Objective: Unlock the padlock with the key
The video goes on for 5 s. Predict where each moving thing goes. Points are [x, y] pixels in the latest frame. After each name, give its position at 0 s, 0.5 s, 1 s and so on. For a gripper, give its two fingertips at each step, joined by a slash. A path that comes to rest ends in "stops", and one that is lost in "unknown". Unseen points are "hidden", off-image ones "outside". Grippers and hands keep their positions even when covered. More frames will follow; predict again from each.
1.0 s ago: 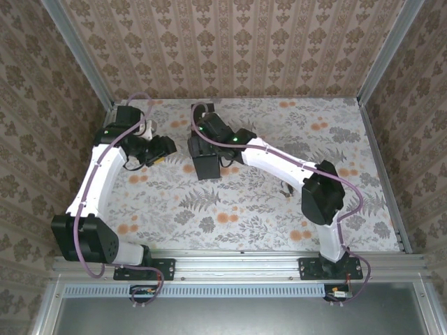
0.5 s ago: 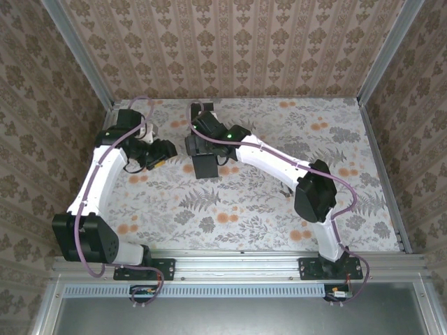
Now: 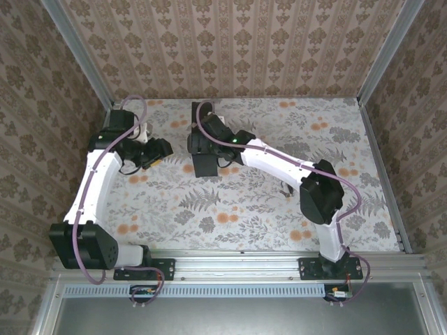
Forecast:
Starry Night tin box: [204, 140] [206, 140] [208, 140] [219, 141] [229, 142] [231, 148] [237, 147] [257, 144] [237, 148] [235, 149] [233, 149]
robot's left gripper: [161, 160]/[171, 153] [162, 160]/[172, 153] [163, 162]/[173, 155] [163, 163]/[173, 156] [163, 159]/[173, 153] [196, 161]/[208, 159] [203, 155]/[215, 153] [195, 165]/[207, 165] [206, 140]/[226, 136] [211, 147]/[230, 147] [207, 148]/[226, 147]
robot's right gripper: [195, 143]/[220, 143] [198, 141]/[223, 142] [194, 146]/[219, 143] [215, 151]/[235, 156] [230, 153]/[248, 162] [234, 158]/[252, 166] [238, 157]/[254, 167] [257, 153]/[274, 164] [239, 163]/[254, 171] [242, 163]/[258, 171] [258, 157]/[274, 164]

